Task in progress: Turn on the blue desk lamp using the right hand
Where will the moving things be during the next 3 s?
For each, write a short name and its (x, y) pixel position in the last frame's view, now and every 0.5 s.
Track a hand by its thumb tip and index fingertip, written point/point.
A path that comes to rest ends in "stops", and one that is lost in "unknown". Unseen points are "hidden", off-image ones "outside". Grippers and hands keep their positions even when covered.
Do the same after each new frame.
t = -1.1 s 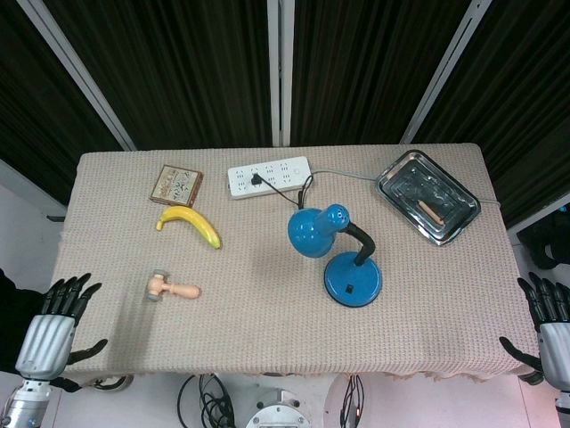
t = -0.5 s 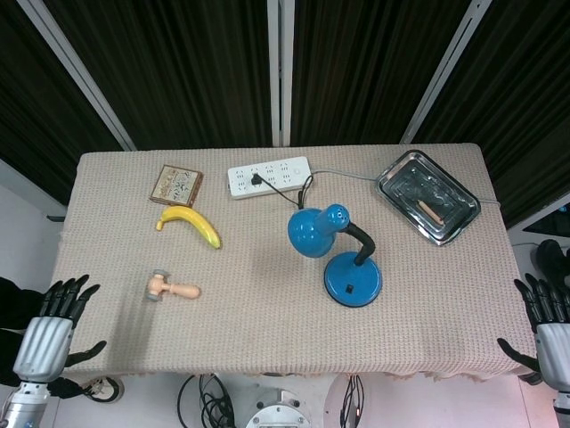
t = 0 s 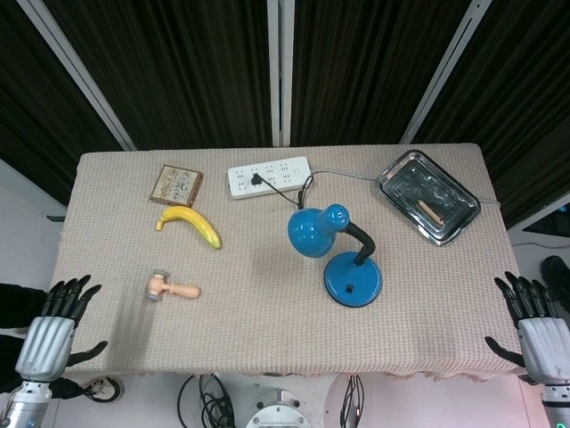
right robot hand: (486, 338)/(496, 279) (431, 341)/(418, 281) (382, 334)/(361, 282) (360, 326)/(340, 288) (367, 324)/(347, 289) (369, 325)/(347, 289) (368, 329)/(347, 290)

